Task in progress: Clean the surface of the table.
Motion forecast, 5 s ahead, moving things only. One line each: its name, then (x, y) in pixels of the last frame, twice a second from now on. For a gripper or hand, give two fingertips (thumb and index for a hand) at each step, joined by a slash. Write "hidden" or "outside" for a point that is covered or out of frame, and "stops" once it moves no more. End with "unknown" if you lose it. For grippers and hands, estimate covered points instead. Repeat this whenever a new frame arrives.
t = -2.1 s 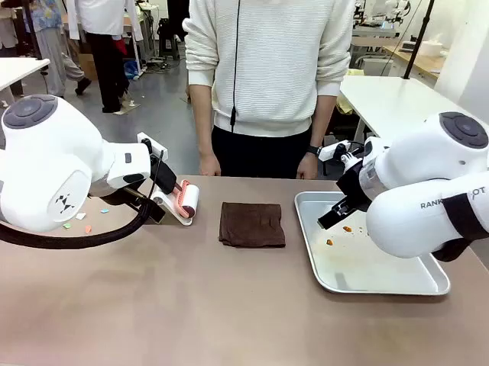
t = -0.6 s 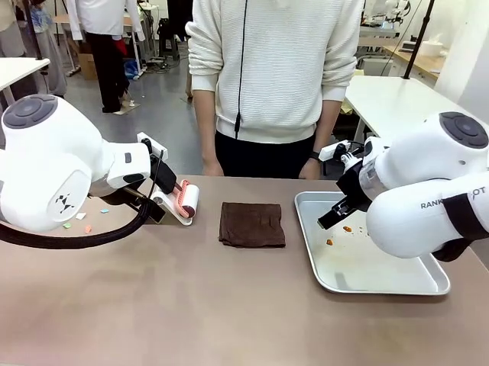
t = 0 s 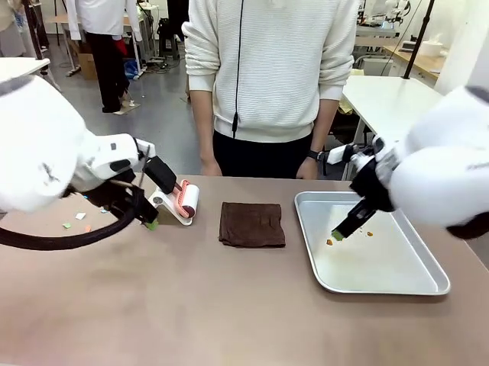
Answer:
robot's left gripper: (154, 228)/(125, 216) (96, 185)/(73, 188) outside outside outside outside (18, 107)/(15, 137) (110, 108)/(92, 130) (136, 142)/(113, 156) (147, 154)/(123, 168) (145, 154)/(121, 168)
robot's right gripper: (355, 217)/(334, 236) (403, 206)/(384, 207) outside outside outside outside outside (365, 185)/(342, 173) (307, 212)/(277, 192) (296, 222)/(267, 204) (296, 222)/(267, 204)

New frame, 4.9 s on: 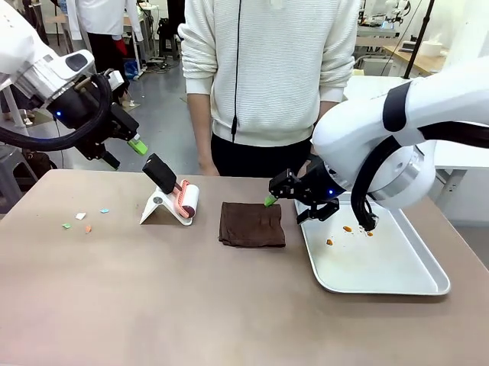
pink lint roller with black handle: (174, 189) (174, 189) (174, 189) (174, 189) (174, 189) (174, 189) (175, 189) (175, 188) (175, 188) (180, 174) (162, 158)
brown cloth: (251, 225) (251, 225) (251, 225) (251, 225) (251, 225) (252, 225) (252, 225) (253, 225) (253, 225) (252, 224) (277, 213)
robot's left gripper: (145, 154)/(121, 167) (149, 154)/(125, 172) (153, 150)/(131, 170) (166, 155)/(143, 173) (168, 158)/(143, 175) (170, 162)/(148, 176) (169, 165)/(154, 174) (165, 169)/(159, 172) (166, 168)/(159, 172) (168, 156)/(162, 160) (150, 140)/(146, 145)
robot's right gripper: (296, 222)/(267, 204) (292, 222)/(262, 207) (286, 215)/(255, 208) (282, 222)/(251, 219) (283, 224)/(253, 220) (281, 224)/(255, 221) (273, 221)/(258, 219) (266, 220)/(261, 219) (265, 220)/(262, 219) (259, 213)/(256, 211) (272, 193)/(271, 190)

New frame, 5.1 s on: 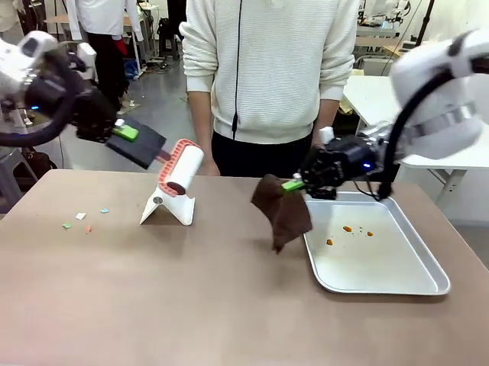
pink lint roller with black handle: (157, 155) (82, 169) (32, 190) (15, 194) (8, 197) stops
brown cloth: (283, 210) (336, 212) (410, 201) (436, 215) (436, 220) (436, 220) (436, 220) (436, 220) (436, 220) (418, 210) (402, 208)
hand on the right: (298, 185)/(303, 195) (298, 185)/(303, 195) (297, 185)/(303, 195) (296, 184)/(302, 194) (295, 183)/(301, 194) (294, 183)/(301, 193) (301, 177)/(311, 190) (312, 169)/(328, 184) (323, 160)/(345, 179) stops
robot's left gripper: (138, 138)/(135, 143) (50, 157)/(52, 163) outside outside outside stops
robot's right gripper: (284, 194)/(282, 191) (341, 204)/(341, 200) (418, 186)/(419, 182) (446, 201)/(448, 197) (446, 206)/(448, 202) (446, 206)/(448, 202) (446, 206)/(448, 202) (446, 206)/(448, 202) (446, 206)/(448, 202) (431, 201)/(432, 197) (404, 189)/(403, 186)

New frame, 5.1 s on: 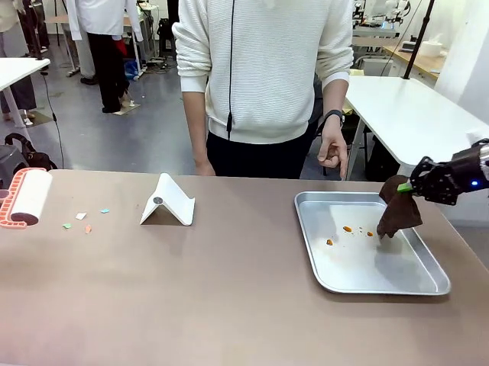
brown cloth: (399, 207) (388, 218) (377, 229) (362, 234) (347, 240) (343, 241) (355, 236) (365, 232) (365, 233) (359, 233) (351, 226)
hand on the left: (214, 182)/(208, 192) (208, 183)/(202, 193) (202, 184)/(196, 194) (196, 186)/(190, 196) (189, 188)/(183, 199) (186, 188)/(181, 199) (190, 185)/(184, 194) (203, 182)/(197, 192) (215, 181)/(209, 191) (222, 181)/(216, 191) (221, 181)/(214, 191)
hand on the right: (320, 160)/(342, 179) (315, 160)/(337, 178) (309, 160)/(332, 178) (303, 170)/(319, 184) (296, 179)/(306, 191) (292, 182)/(298, 192) (291, 179)/(296, 189) (295, 180)/(300, 190) (307, 179)/(312, 190) stops
robot's right gripper: (402, 192)/(400, 189) (391, 220)/(388, 218) (367, 223)/(365, 221) (343, 225)/(341, 223) (323, 235)/(320, 233) (329, 244)/(326, 243) (344, 232)/(341, 231) (353, 227)/(351, 225) (354, 226)/(352, 224) (349, 221)/(347, 218) (347, 214)/(345, 210)

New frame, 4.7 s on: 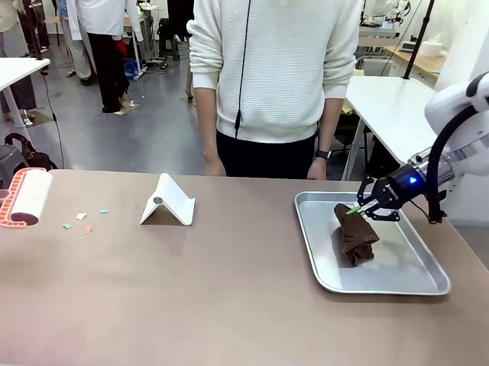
pink lint roller with black handle: (8, 197) (8, 197) (8, 197) (8, 197) (8, 197) (8, 197) (8, 197) (9, 200) (10, 205) (13, 209) (24, 214)
brown cloth: (356, 233) (348, 221) (391, 199) (451, 192) (465, 189) stops
robot's right gripper: (348, 219)/(346, 216) (350, 207)/(349, 203) (399, 183)/(399, 179) (469, 176)/(472, 172) (476, 176)/(479, 172) stops

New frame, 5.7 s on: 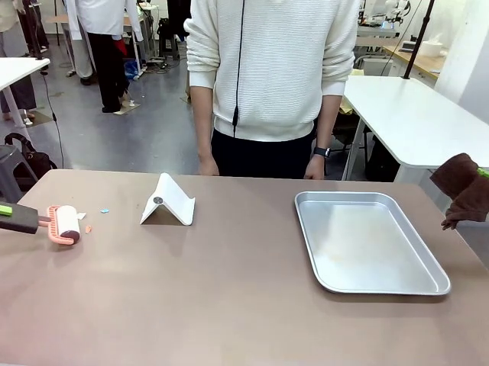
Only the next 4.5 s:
pink lint roller with black handle: (39, 222) (68, 212) (87, 206) (78, 205) (41, 203) (3, 201) stops
green paper scrap: hidden hidden (105, 210) hidden hidden (34, 194) (29, 195) (23, 196) stops
orange paper scrap: (88, 229) hidden hidden (124, 209) hidden hidden hidden hidden hidden hidden
robot's left gripper: (10, 214)/(6, 221) (44, 203)/(40, 210) (70, 192)/(65, 199) (73, 190)/(68, 197) (26, 170)/(26, 178) outside outside stops

